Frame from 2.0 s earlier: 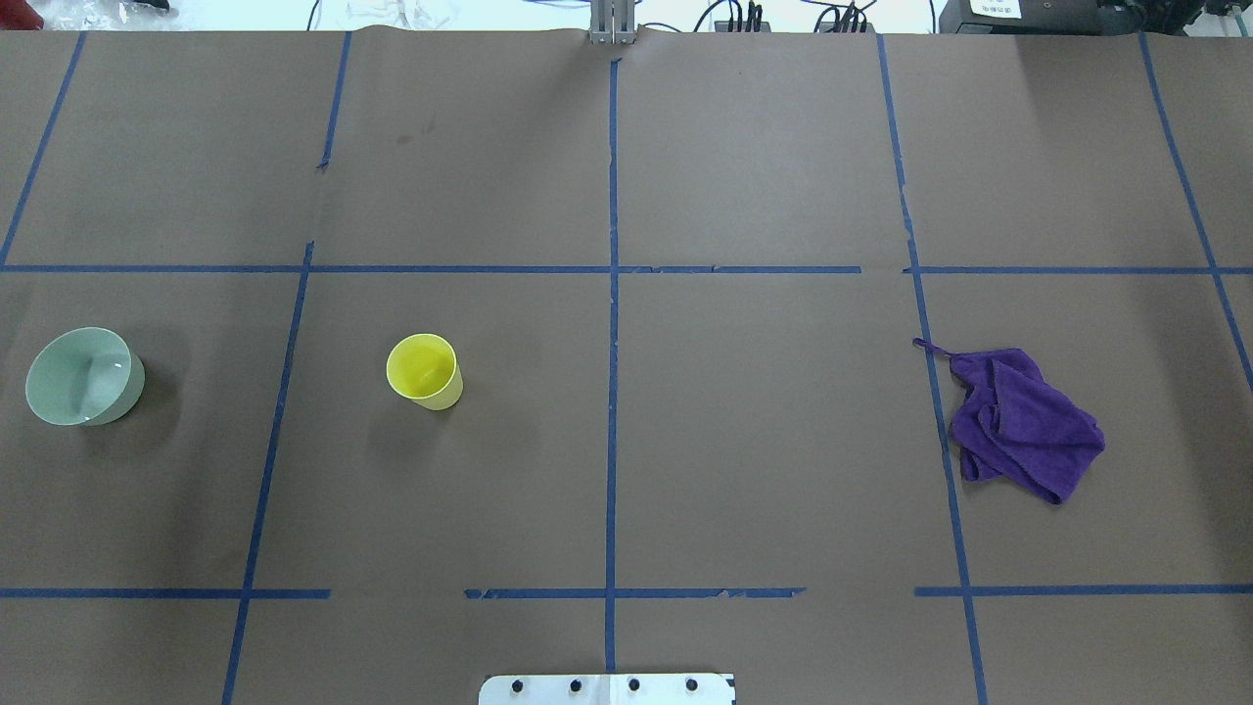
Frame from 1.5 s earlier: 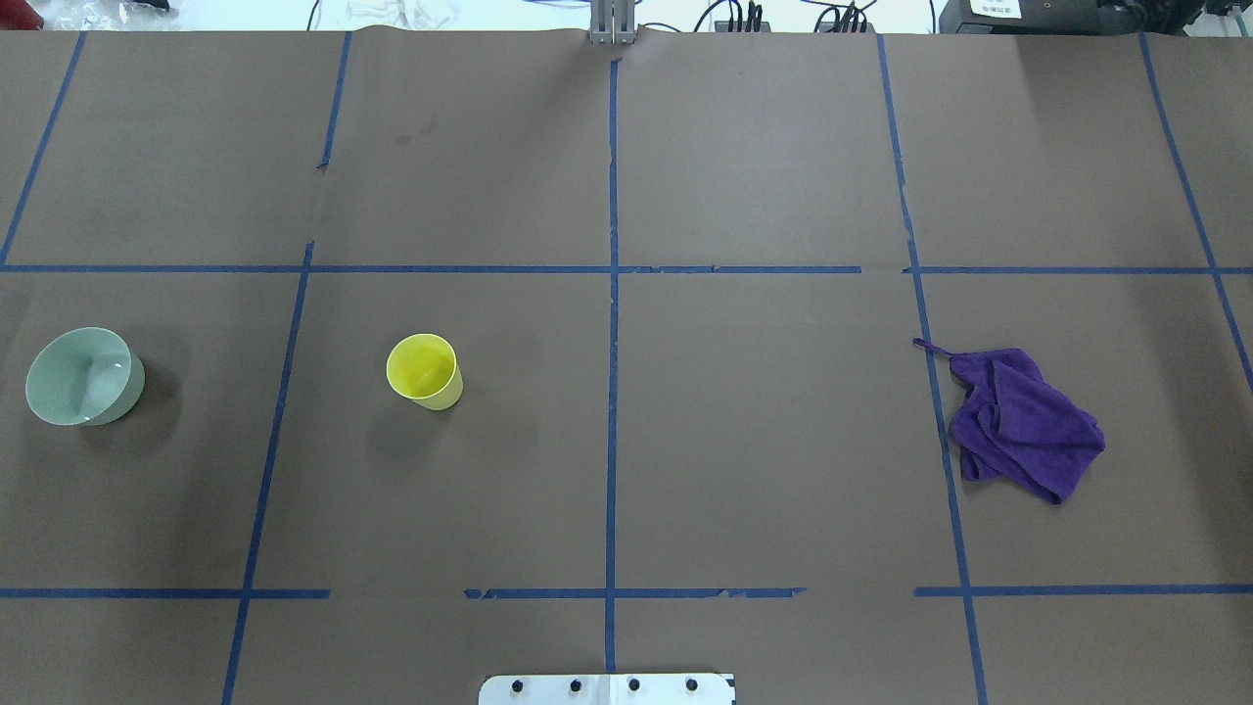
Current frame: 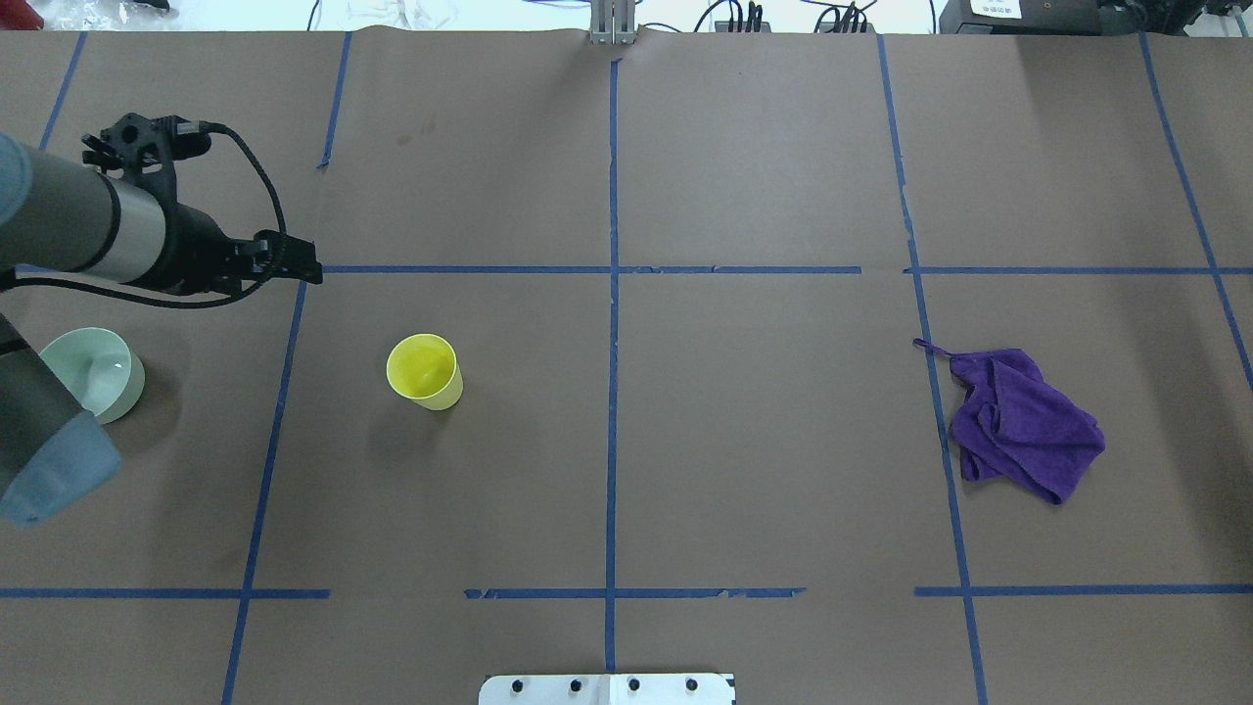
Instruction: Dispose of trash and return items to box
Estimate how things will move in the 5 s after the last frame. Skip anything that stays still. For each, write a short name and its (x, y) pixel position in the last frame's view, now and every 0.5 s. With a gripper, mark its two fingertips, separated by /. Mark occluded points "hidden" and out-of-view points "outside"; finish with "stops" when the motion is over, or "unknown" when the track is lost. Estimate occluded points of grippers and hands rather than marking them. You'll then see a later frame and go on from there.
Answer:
yellow cup: (425, 370) (425, 370) (425, 370) (427, 370) (431, 369) (391, 299) (301, 186) (175, 100) (69, 46) (12, 27) hidden
purple cloth: (1022, 423) (1022, 423) (1022, 423) (1022, 423) (1022, 423) (1022, 423) (1022, 423) (1022, 423) (1022, 423) (1022, 423) (1044, 408)
left gripper: (313, 253)/(321, 274) (380, 307)/(384, 325) (426, 345)/(421, 360) (433, 364)/(423, 378) (424, 350)/(420, 360) (382, 271)/(378, 282) (286, 155)/(282, 168) (204, 104)/(200, 119) outside outside outside
right gripper: outside outside outside outside outside outside (1188, 288)/(1169, 309) (1091, 347)/(1083, 365) (1045, 395)/(1046, 410) (1056, 411)/(1055, 422) (1082, 388)/(1079, 398)

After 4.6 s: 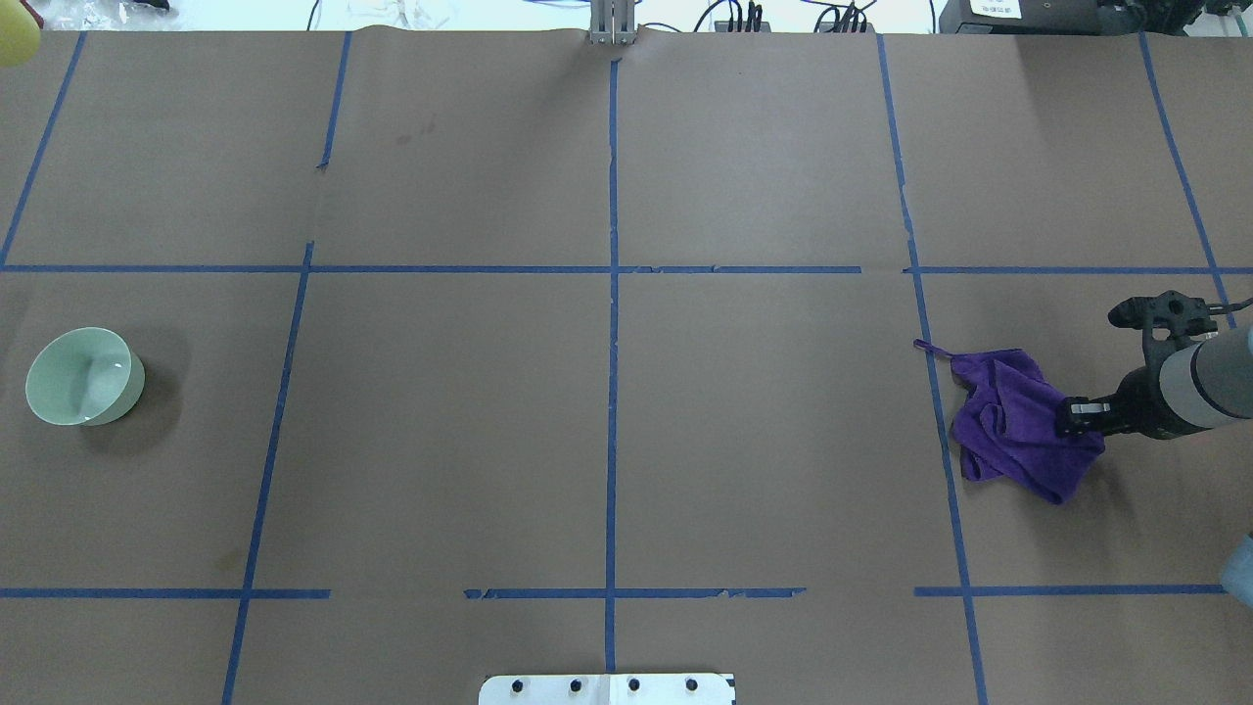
purple cloth: (1022, 423) (1052, 402) (1081, 381) (1126, 350) (1183, 309) (1241, 268) (1251, 260) (1251, 261) (1251, 262) hidden hidden
right gripper: (1061, 413)/(1059, 423) (1089, 379)/(1086, 389) (1117, 344)/(1112, 356) outside outside outside outside outside outside outside outside

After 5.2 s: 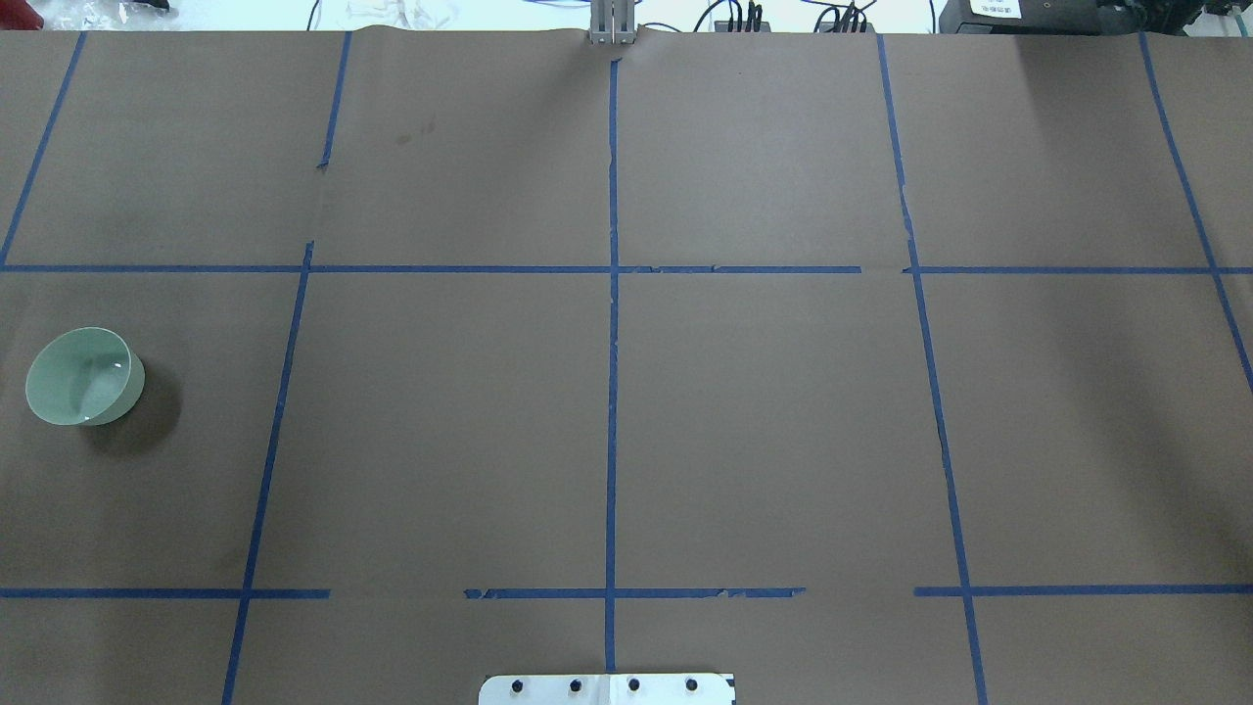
pale green bowl: (84, 376) (84, 376) (84, 376) (84, 376) (84, 376) (84, 376) (87, 380) (88, 390) (41, 371) (0, 331) hidden
left gripper: outside outside outside outside (34, 357)/(12, 365) (60, 370)/(32, 379) (74, 382)/(49, 390) (55, 388)/(47, 393) (29, 390)/(22, 396) outside outside

